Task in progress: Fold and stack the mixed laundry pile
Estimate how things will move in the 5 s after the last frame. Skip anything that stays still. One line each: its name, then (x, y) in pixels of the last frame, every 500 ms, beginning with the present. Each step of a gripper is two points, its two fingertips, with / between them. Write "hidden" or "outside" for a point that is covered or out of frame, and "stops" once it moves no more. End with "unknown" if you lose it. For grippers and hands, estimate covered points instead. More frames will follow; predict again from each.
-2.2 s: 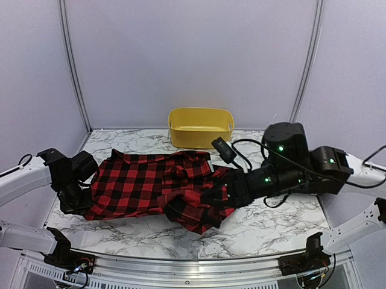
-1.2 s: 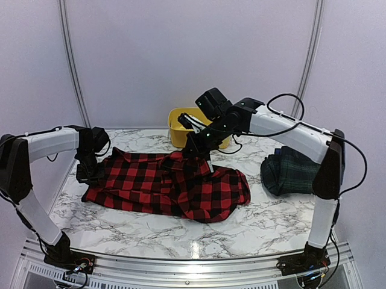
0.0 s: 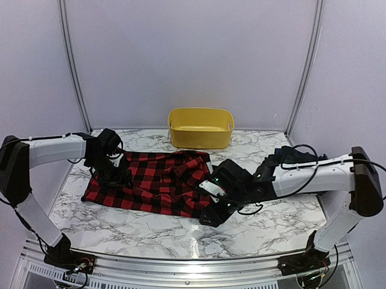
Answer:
robot's left gripper: (116, 188)/(132, 188) (110, 196)/(117, 196) (120, 170)/(138, 169) (168, 157)/(185, 163) (185, 168)/(185, 169) (175, 124)/(175, 124) (150, 114)/(150, 114) (154, 129)/(154, 129) (152, 131)/(152, 131) stops
robot's right gripper: (201, 222)/(211, 213) (216, 232)/(216, 232) (212, 203)/(218, 202) (207, 205)/(212, 205) (204, 204)/(208, 204) (202, 210)/(205, 210) (208, 205)/(215, 204) (202, 204)/(212, 197) (202, 214)/(210, 207) (207, 216)/(215, 209) (205, 213)/(211, 206)

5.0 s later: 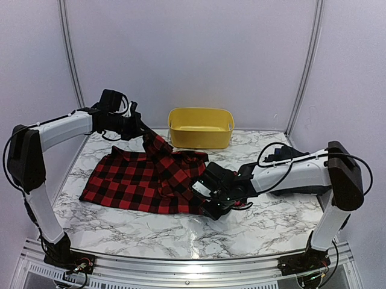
red and black plaid shirt: (163, 181) (163, 183) (163, 186) (166, 188) (170, 191) (171, 191) (167, 193) stops
robot's left gripper: (149, 131)/(149, 131) (149, 127)/(149, 127) (129, 130)/(146, 120) (86, 186)/(99, 175) (91, 193)/(98, 188) (95, 198)/(98, 197) (88, 195)/(88, 195) (81, 198)/(85, 197) (80, 183)/(90, 178) (97, 190)/(105, 186) (82, 177)/(100, 168)
robot's right gripper: (205, 214)/(211, 207) (212, 206)/(212, 206) (219, 211)/(219, 211) (230, 220)/(230, 220) (232, 222)/(232, 222) (232, 223)/(232, 223) (232, 223)/(232, 223) (234, 218)/(234, 218) (235, 205)/(240, 205) (237, 214)/(238, 215) (242, 199)/(250, 199)

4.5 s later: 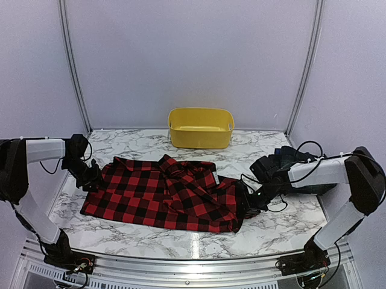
robot's left gripper: (97, 190)/(105, 186) (82, 177)/(100, 168) (108, 123)/(126, 115) (164, 157)/(181, 166) (172, 167)/(178, 170) (161, 126)/(161, 126) (156, 115)/(156, 115) (162, 128)/(162, 128) (161, 125)/(161, 125) (138, 125)/(151, 99) (140, 138)/(154, 111)
robot's right gripper: (237, 214)/(238, 215) (242, 199)/(250, 199) (237, 141)/(255, 141) (225, 145)/(243, 144) (228, 146)/(244, 144) (228, 152)/(242, 149) (198, 166)/(213, 155) (164, 140)/(180, 127) (168, 138)/(168, 138) (179, 117)/(179, 117) (167, 138)/(167, 138)

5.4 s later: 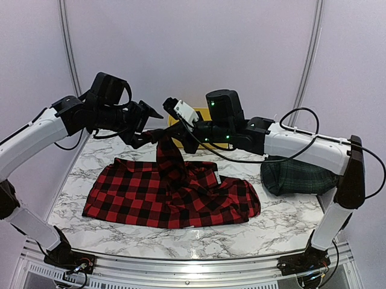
robot's left gripper: (152, 140)/(163, 117) (156, 134)/(159, 127) (158, 117)/(158, 117) (153, 108)/(153, 108) (153, 109)/(153, 109) (152, 115)/(152, 115) (136, 140)/(136, 140) (145, 108)/(145, 108) (146, 105)/(146, 105) (142, 121)/(142, 121) (119, 174)/(119, 173)
robot's right gripper: (166, 133)/(166, 133) (168, 132)/(168, 132) (202, 175)/(211, 162) (210, 201)/(217, 190) (221, 191)/(223, 188) (229, 191)/(230, 190) (210, 183)/(213, 181) (189, 193)/(191, 191) (194, 176)/(197, 174) (205, 173)/(213, 167) (215, 180)/(222, 175)

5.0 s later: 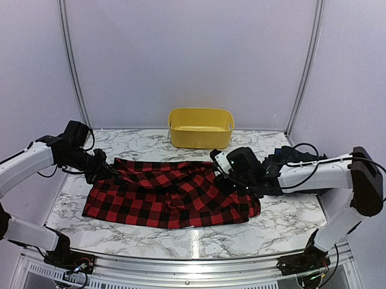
red and black plaid shirt: (171, 195) (171, 195) (171, 196) (171, 196) (171, 196) (171, 196) (171, 197) (172, 208) (173, 214) stops
robot's left gripper: (118, 175)/(118, 175) (101, 185)/(101, 185) (93, 190)/(93, 190) (82, 197)/(95, 187) (88, 178)/(104, 171) (93, 176)/(109, 170) (109, 188)/(123, 183) (105, 206)/(117, 203) (96, 193)/(115, 184) (168, 181)/(187, 185) (182, 204)/(189, 209)
robot's right gripper: (214, 181)/(221, 177) (217, 215)/(219, 213) (223, 215)/(225, 214) (222, 202)/(228, 198) (221, 198)/(227, 195) (233, 203)/(244, 198) (221, 206)/(227, 205) (228, 222)/(233, 221) (232, 223)/(242, 222) (236, 204)/(245, 204) (233, 212)/(241, 212)

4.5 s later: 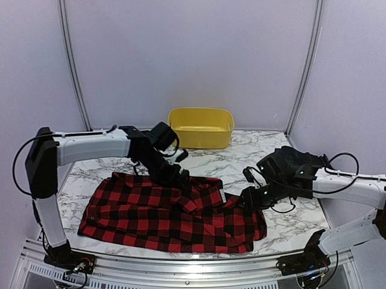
red and black plaid shirt: (173, 214) (173, 214) (174, 211) (177, 204) (178, 203) (177, 207) (176, 209) (177, 209) (183, 207) stops
robot's left gripper: (171, 186)/(189, 190) (183, 205)/(188, 208) (203, 145)/(203, 145) (197, 106)/(197, 106) (199, 105)/(200, 105) (142, 122)/(158, 110) (112, 172)/(129, 156) (119, 184)/(136, 169) (106, 160)/(120, 144) (116, 154)/(130, 144) (125, 191)/(135, 187)
robot's right gripper: (236, 205)/(245, 205) (232, 213)/(241, 213) (235, 222)/(242, 222) (235, 222)/(242, 222) (225, 194)/(233, 195) (210, 187)/(219, 187) (205, 196)/(213, 196) (208, 215)/(216, 213) (218, 215)/(226, 215) (222, 196)/(230, 196) (220, 207)/(228, 207)

